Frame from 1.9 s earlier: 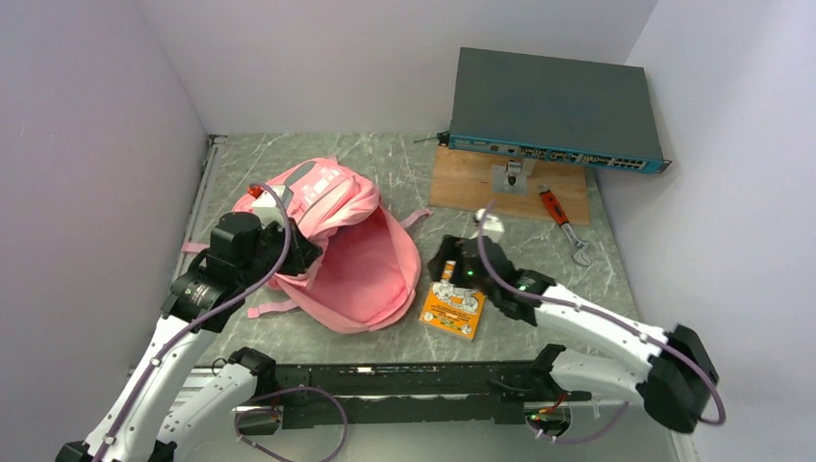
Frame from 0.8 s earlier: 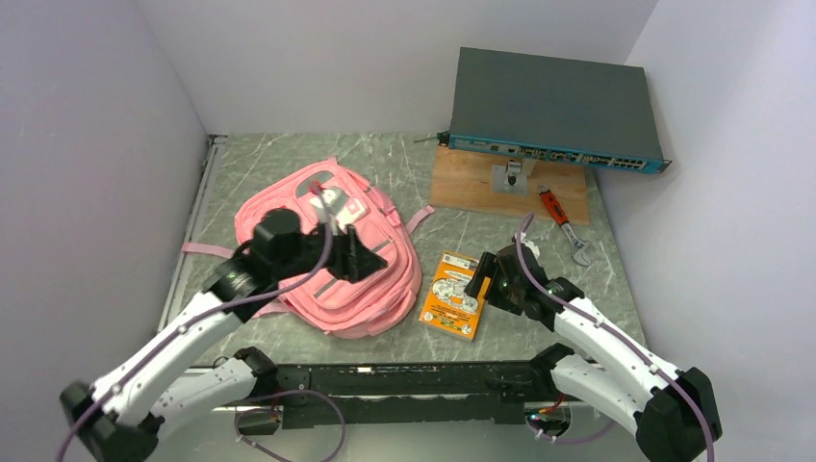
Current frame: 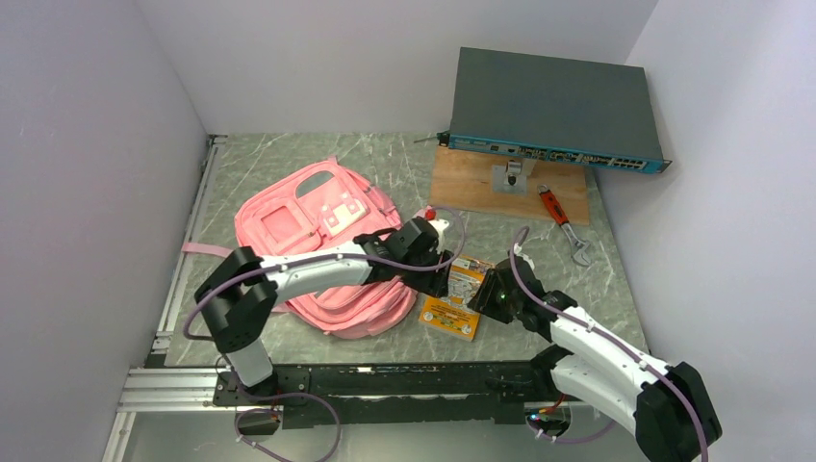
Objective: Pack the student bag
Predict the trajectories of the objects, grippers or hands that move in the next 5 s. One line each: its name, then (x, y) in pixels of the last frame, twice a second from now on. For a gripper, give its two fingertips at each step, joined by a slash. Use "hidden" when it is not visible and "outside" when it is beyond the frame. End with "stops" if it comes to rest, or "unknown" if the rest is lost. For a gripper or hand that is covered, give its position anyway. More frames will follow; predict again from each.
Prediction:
orange book: (455, 297) (451, 299) (449, 297) (449, 296) (452, 288) (452, 276) (446, 270) (442, 265) (439, 255) stops
robot's left gripper: (428, 285)/(446, 293) (439, 295)/(452, 301) (445, 298)/(458, 302) (446, 297)/(458, 302) (429, 272)/(444, 278) (412, 267)/(424, 267) (413, 270)/(427, 266) (420, 271)/(428, 264) (419, 262)/(421, 261) (407, 260)/(410, 262) (408, 260)/(408, 264)
robot's right gripper: (470, 304)/(483, 309) (470, 306)/(474, 308) (465, 300)/(468, 303) (467, 303)/(468, 303) (473, 289)/(474, 290) (471, 272)/(472, 272) (468, 270)/(468, 270) (465, 262)/(465, 263) (463, 267)/(465, 268) (438, 272)/(452, 277) (436, 276)/(438, 273)

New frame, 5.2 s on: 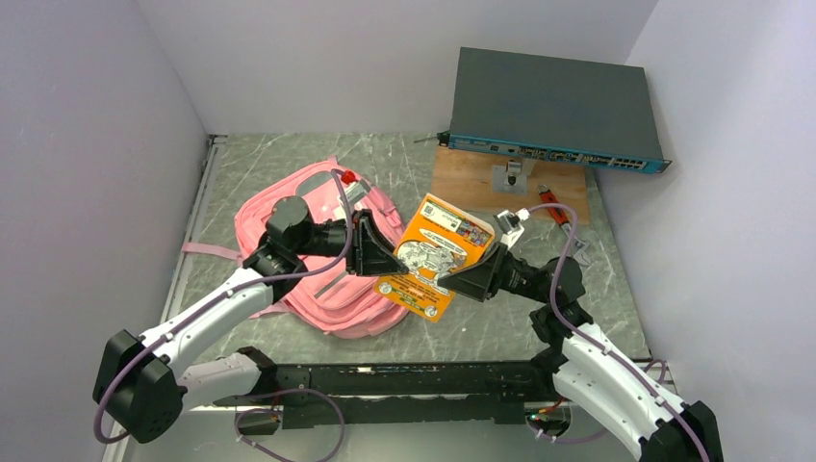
orange book: (433, 257) (435, 257) (473, 258) (476, 262) (462, 268) (424, 282) (385, 295) hidden hidden hidden hidden
robot's left gripper: (408, 265)/(407, 269) (395, 249)/(406, 264) (380, 284)/(398, 302) (375, 305)/(388, 316) (373, 299)/(373, 299) (363, 264)/(363, 264) (358, 249)/(358, 249) stops
robot's right gripper: (439, 279)/(435, 272) (439, 269)/(440, 268) (477, 269)/(482, 271) (474, 270)/(479, 272) (464, 276)/(469, 278) (432, 287)/(434, 289) (366, 280)/(368, 284) (338, 238)/(340, 241) (331, 232)/(336, 238) (338, 246)/(352, 257) (324, 233)/(330, 238)

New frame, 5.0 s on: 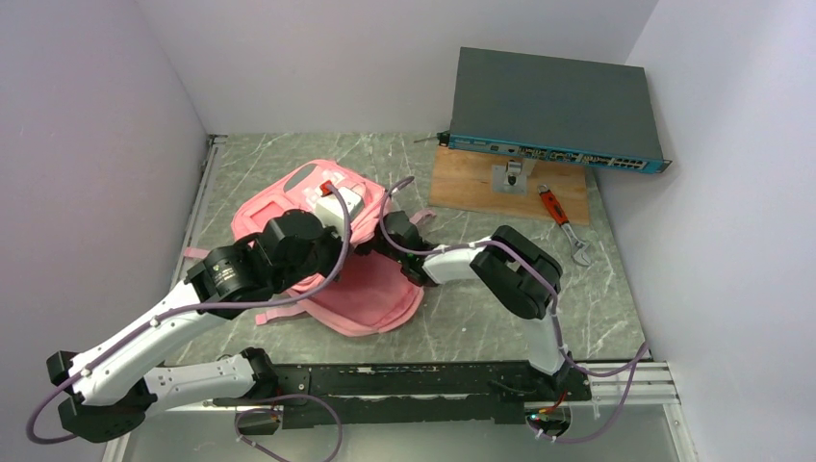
pink backpack: (328, 246) (326, 246) (325, 247) (326, 248) (323, 250) (315, 254) (308, 257) stops
robot's left gripper: (353, 248)/(353, 248) (351, 249)/(351, 249) (349, 248)/(349, 248) (355, 253)/(355, 253) (347, 276)/(347, 276) (307, 270)/(307, 270) (286, 265)/(286, 265) (282, 265)/(282, 265) stops
robot's right gripper: (323, 232)/(331, 238) (333, 247)/(333, 247) (319, 238)/(322, 240) (346, 251)/(353, 254) (401, 255)/(413, 254) (400, 248)/(415, 236) (371, 259)/(374, 235) (368, 250)/(367, 232) (368, 251)/(366, 228) stops

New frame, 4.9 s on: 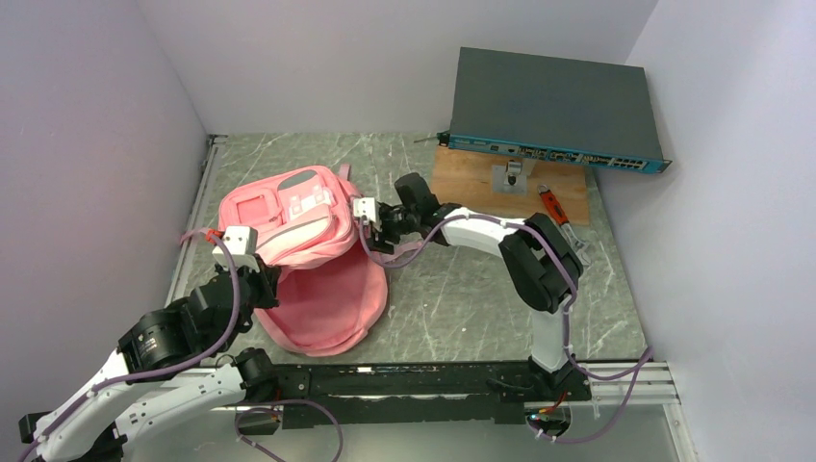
robot's left gripper: (278, 266)/(278, 266) (279, 266)/(279, 266) (285, 269)/(285, 269) (288, 271)/(288, 271) (288, 272)/(288, 272) (288, 272)/(288, 272) (290, 272)/(290, 272) (291, 273)/(291, 273) (291, 273)/(291, 273) (292, 275)/(293, 275) (314, 264)/(351, 277)
robot's right gripper: (365, 249)/(364, 225) (364, 246)/(362, 228) (370, 250)/(369, 244) (371, 252)/(371, 243) (372, 253)/(373, 239) (369, 253)/(370, 246) (369, 247)/(369, 245) (364, 249)/(367, 245) (366, 242)/(367, 241) (369, 243)/(369, 242) (374, 245)/(375, 245)

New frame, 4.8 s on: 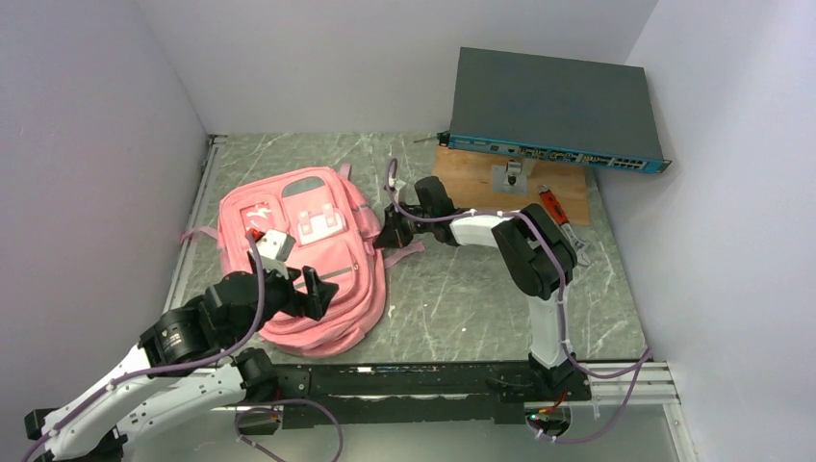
pink backpack: (305, 259) (305, 259) (305, 260) (306, 260) (307, 259) (311, 253) (320, 247) (334, 244) stops
robot's left gripper: (302, 271)/(337, 284) (334, 255)/(348, 255) (337, 256)/(342, 256) (342, 254)/(342, 254) (329, 248)/(348, 241) (287, 278)/(318, 267) (317, 286)/(339, 273) (321, 256)/(345, 257) (367, 263)/(389, 283) (370, 250)/(393, 268) (381, 253)/(381, 253)
robot's right gripper: (373, 246)/(374, 245) (377, 246)/(379, 244) (381, 248)/(381, 248) (391, 264)/(391, 263) (394, 271)/(394, 270) (401, 245)/(402, 244) (409, 240)/(410, 240) (420, 258)/(421, 258) stops

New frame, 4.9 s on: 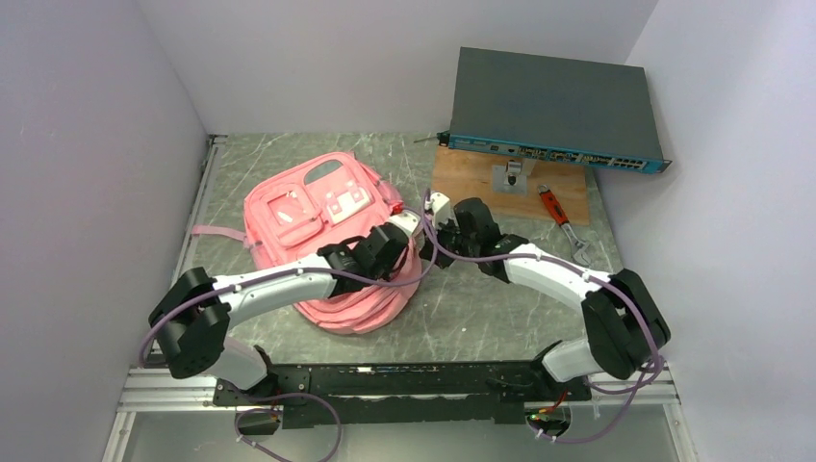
pink backpack: (333, 243) (329, 236) (328, 234) (334, 233) (337, 231) stops
robot's left gripper: (381, 255)/(382, 255) (368, 228)/(368, 228) (357, 231)/(378, 240) (317, 275)/(345, 275) (342, 297)/(365, 291) (346, 287)/(370, 283) (356, 279)/(375, 283) (388, 305)/(406, 309) (389, 303)/(403, 304) (390, 297)/(400, 298) (394, 295)/(394, 295)
robot's right gripper: (420, 255)/(420, 254) (411, 283)/(411, 282) (399, 295)/(400, 295) (422, 276)/(423, 276) (413, 289)/(414, 288) (390, 309)/(394, 305) (402, 286)/(415, 284) (422, 272)/(435, 280) (409, 275)/(422, 284) (407, 274)/(420, 283) (402, 276)/(418, 287)

